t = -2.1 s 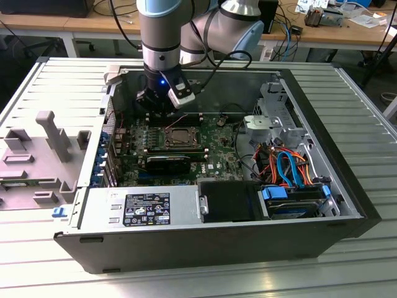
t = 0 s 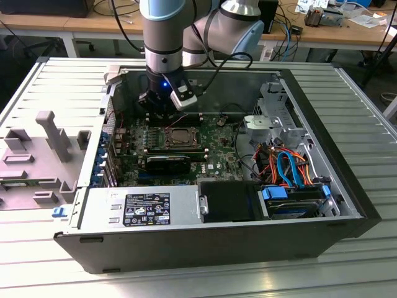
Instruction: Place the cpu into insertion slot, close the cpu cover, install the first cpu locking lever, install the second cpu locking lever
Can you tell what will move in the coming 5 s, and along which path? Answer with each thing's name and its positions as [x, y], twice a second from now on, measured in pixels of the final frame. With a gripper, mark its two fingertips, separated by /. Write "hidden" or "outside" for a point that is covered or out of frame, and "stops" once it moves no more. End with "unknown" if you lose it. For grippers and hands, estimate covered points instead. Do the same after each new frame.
metal cpu locking lever: [176, 122] [177, 123] [178, 124] [178, 126] [179, 129] [178, 131] [178, 134] [178, 136] stops
gripper: [166, 124]/[166, 124] [168, 125]/[167, 125] [168, 125]/[168, 125] [171, 126]/[171, 126] [175, 127]/[175, 127] [177, 128]/[177, 128] [178, 127]/[178, 127] [178, 126]/[178, 126] [178, 124]/[178, 124] [179, 126]/[178, 127] [180, 130]/[180, 130]

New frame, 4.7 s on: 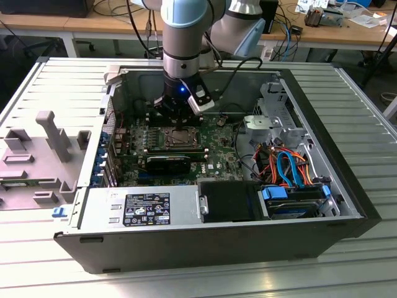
gripper: [179, 128]/[179, 128] [181, 130]/[181, 130] [184, 131]/[184, 131] [185, 133]/[185, 133] [186, 136]/[185, 136] [186, 137]/[186, 137] [187, 134]/[186, 134] [187, 130]/[187, 130] stops

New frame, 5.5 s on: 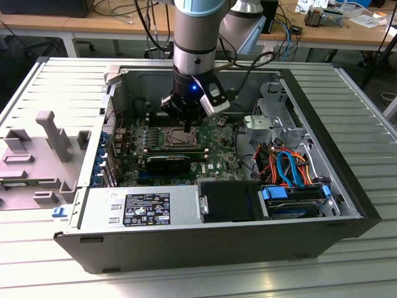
gripper: [187, 130]/[187, 130] [188, 134]/[188, 134] [191, 139]/[191, 139] [194, 143]/[194, 143] [194, 147]/[194, 147] [190, 148]/[190, 148] [187, 148]/[186, 148] [189, 150]/[189, 150] stops

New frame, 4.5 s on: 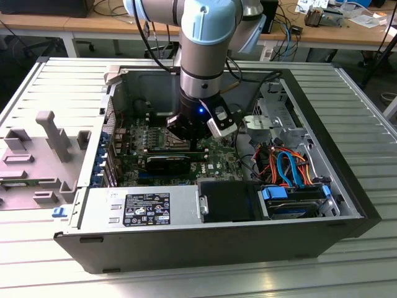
gripper: [193, 148]/[193, 148] [192, 149]/[191, 149] [190, 150]/[189, 150] [193, 150]/[193, 150] [193, 148]/[193, 148] [193, 147]/[193, 147] [186, 148]/[186, 148] [178, 148]/[177, 148] [171, 148]/[170, 148] [168, 148]/[167, 148] [164, 149]/[164, 149]

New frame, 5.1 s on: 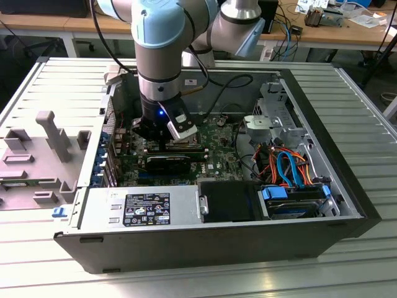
gripper: [163, 149]/[163, 149] [162, 149]/[162, 149] [162, 149]/[162, 149] [162, 148]/[162, 148] [162, 148]/[162, 148] [162, 147]/[162, 147] [164, 145]/[164, 145] [170, 144]/[170, 144] [176, 142]/[176, 142] [180, 140]/[180, 140] [181, 134]/[180, 134]

